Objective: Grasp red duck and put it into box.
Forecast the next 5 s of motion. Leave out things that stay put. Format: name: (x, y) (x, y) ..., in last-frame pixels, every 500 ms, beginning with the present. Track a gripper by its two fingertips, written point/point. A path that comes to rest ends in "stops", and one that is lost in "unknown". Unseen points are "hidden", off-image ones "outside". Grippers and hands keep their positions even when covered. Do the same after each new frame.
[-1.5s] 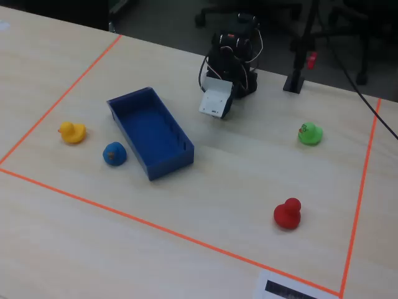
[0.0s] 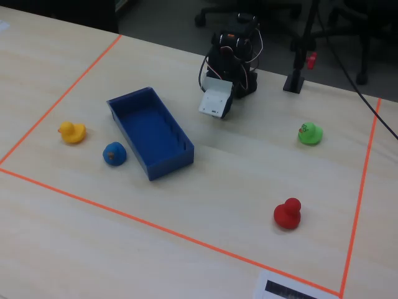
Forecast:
red rubber duck: (288, 214) (288, 214) (288, 214) (288, 214) (288, 214) (288, 214) (289, 215) (292, 217) (289, 221) (245, 189) (190, 147)
gripper: (215, 118)/(218, 119) (215, 118)/(218, 119) (215, 118)/(218, 119) (225, 132)/(232, 133) (268, 151)/(285, 148) (270, 189)/(290, 188) (274, 202)/(297, 201) (281, 215)/(306, 213) (281, 223)/(299, 221) (274, 219)/(280, 218) (203, 160)/(208, 161)

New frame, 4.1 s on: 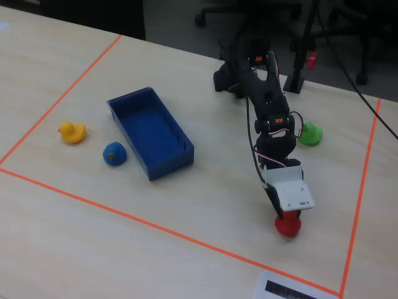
red rubber duck: (289, 222) (234, 180) (179, 139) (124, 96) (132, 110) (144, 123) (156, 136) (167, 149) stops
gripper: (282, 223)/(291, 222) (269, 215)/(275, 215) (176, 138)/(180, 140) (127, 94)/(128, 96) (132, 109)/(134, 112) (135, 109)/(141, 120) (148, 76)/(148, 76) (213, 105)/(213, 105) (216, 117)/(216, 117) stops

